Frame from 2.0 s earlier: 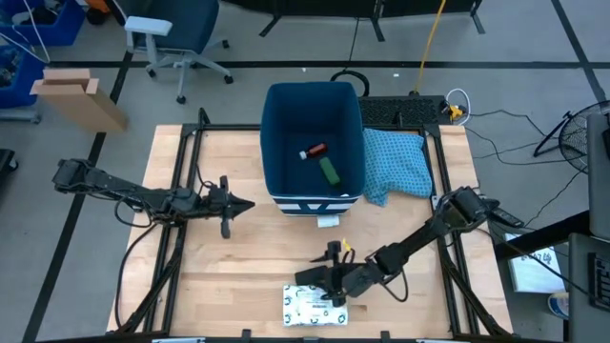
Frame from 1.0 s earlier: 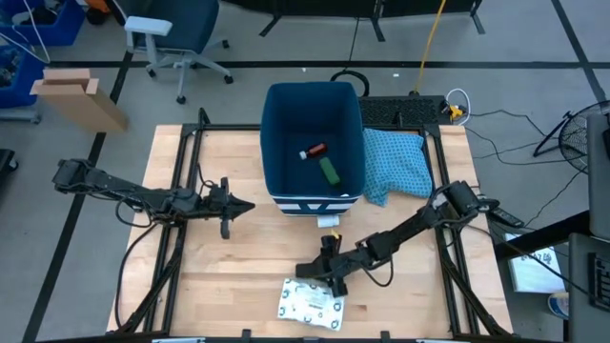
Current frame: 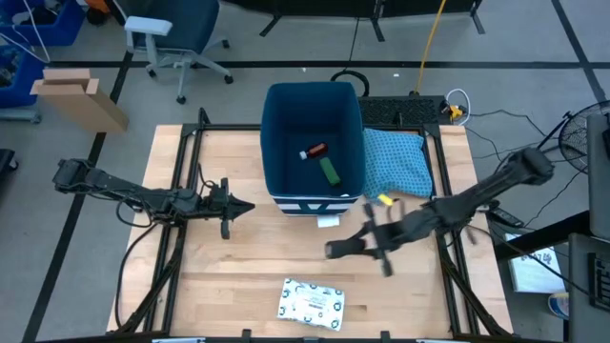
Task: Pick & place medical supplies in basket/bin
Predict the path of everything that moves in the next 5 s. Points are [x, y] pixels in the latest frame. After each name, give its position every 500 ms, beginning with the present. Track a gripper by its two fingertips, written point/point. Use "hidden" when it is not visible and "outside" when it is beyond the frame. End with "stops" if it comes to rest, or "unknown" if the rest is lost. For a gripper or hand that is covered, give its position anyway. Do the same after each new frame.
dark cylindrical bottle: [344, 248] [377, 234] [366, 203] [349, 166] [308, 121] [298, 148] [296, 151] [294, 154] [297, 158] [300, 163] [304, 164]
robot's right gripper: [347, 252]/[345, 243] [376, 241]/[373, 234] [377, 233]/[375, 225] [350, 170]/[351, 162] [312, 127]/[314, 121] [302, 156]/[303, 150] [304, 150]/[304, 144] [293, 146]/[293, 141] [300, 180]/[300, 176] [300, 178]/[300, 171] [301, 155]/[303, 142]

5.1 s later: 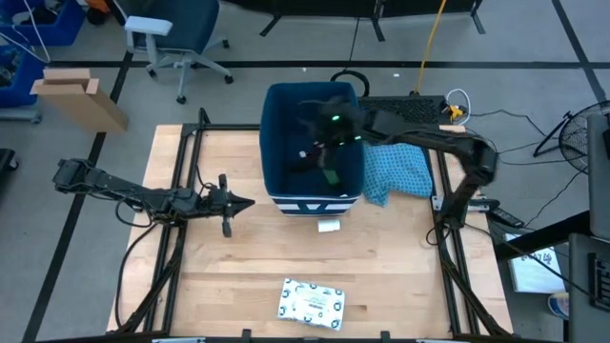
small white bottle: [329, 225] [329, 227] [329, 227] [329, 226] [329, 225] [329, 225] [329, 226] [329, 226] [330, 225] [335, 230] [343, 237]
robot's left gripper: [255, 202]/[255, 202] [255, 202]/[255, 203] [255, 202]/[255, 202] [255, 203]/[255, 203] [258, 217]/[258, 217] [300, 237]/[300, 238] [330, 242]/[330, 248] [328, 228]/[330, 248] [328, 220]/[328, 240] [329, 219]/[329, 240] [333, 230]/[336, 251]
robot's right gripper: [306, 149]/[307, 135] [371, 167]/[370, 163] [392, 196]/[392, 196] [382, 201]/[382, 201] stops

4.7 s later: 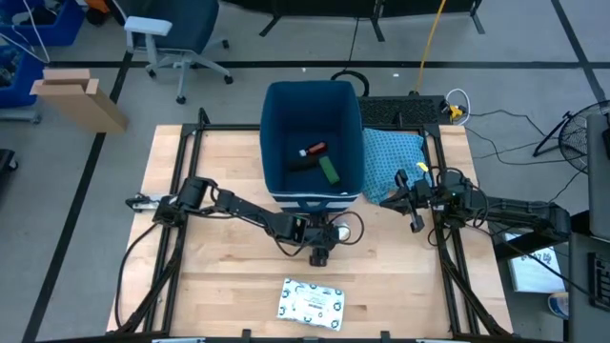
small white bottle: [338, 233] [345, 240] [345, 239] [341, 235] [336, 231] [334, 230] [334, 231] [336, 232] [339, 233] [343, 233] [365, 229]
robot's left gripper: [330, 224]/[330, 245] [337, 232]/[343, 252] [336, 233]/[341, 253] [307, 252]/[306, 256] [279, 243]/[279, 243] stops
robot's right gripper: [381, 204]/[381, 204] [380, 204]/[380, 204] [381, 211]/[381, 211] [379, 218]/[379, 218] [362, 234]/[362, 234] [339, 241]/[337, 232] [332, 238]/[327, 224] [331, 235]/[327, 223] [337, 236]/[335, 227] [329, 241]/[326, 230] [362, 228]/[359, 215]

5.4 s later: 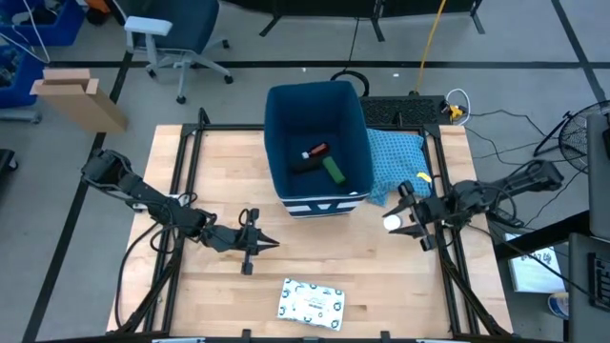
small white bottle: [393, 222] [396, 217] [364, 156] [321, 130] [313, 142] [313, 160] [313, 179] [313, 187] [313, 192] stops
robot's right gripper: [390, 229]/[386, 216] [393, 222]/[389, 210] [359, 164]/[360, 150] [308, 127]/[310, 115] [301, 152]/[300, 142] [308, 172]/[306, 163] [301, 156]/[302, 141] [323, 135]/[323, 121] [380, 184]/[379, 184] [387, 202]/[387, 202] [383, 212]/[383, 212]

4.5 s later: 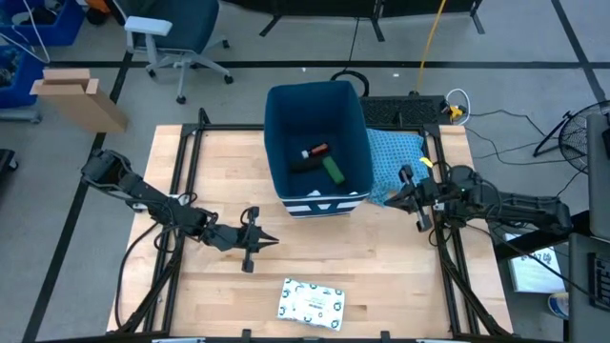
white patterned packet: [311, 304] [311, 304] [311, 304] [311, 304] [311, 304] [311, 304] [313, 304] [315, 304] [262, 288] [253, 264] [249, 242]
robot's left gripper: [279, 241]/[279, 243] [279, 241]/[279, 243] [272, 244]/[272, 246] [258, 237]/[258, 239] [279, 272]/[278, 277] [288, 289]/[280, 306] [292, 289]/[285, 302] [287, 296]/[287, 296] [267, 280]/[267, 280] [245, 244]/[245, 244] [241, 231]/[241, 231]
robot's right gripper: [387, 202]/[387, 202] [383, 212]/[383, 212] stops

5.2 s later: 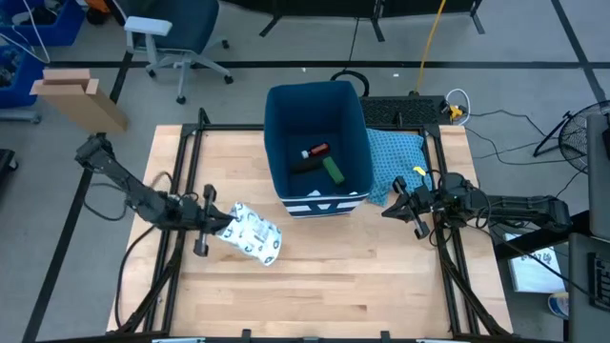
white patterned packet: [250, 233] [247, 187] [294, 148] [328, 134] [317, 124] [316, 132] [334, 165] [326, 177] [323, 182] [323, 186] [325, 188]
robot's left gripper: [239, 221]/[239, 221] [239, 174]/[239, 174] [286, 119]/[286, 119] [319, 106]/[319, 106] [315, 98]/[315, 98] [318, 113]/[318, 113] [328, 143]/[328, 143] [316, 156]/[316, 156] [314, 164]/[314, 164] [307, 166]/[307, 166] [298, 189]/[298, 189]

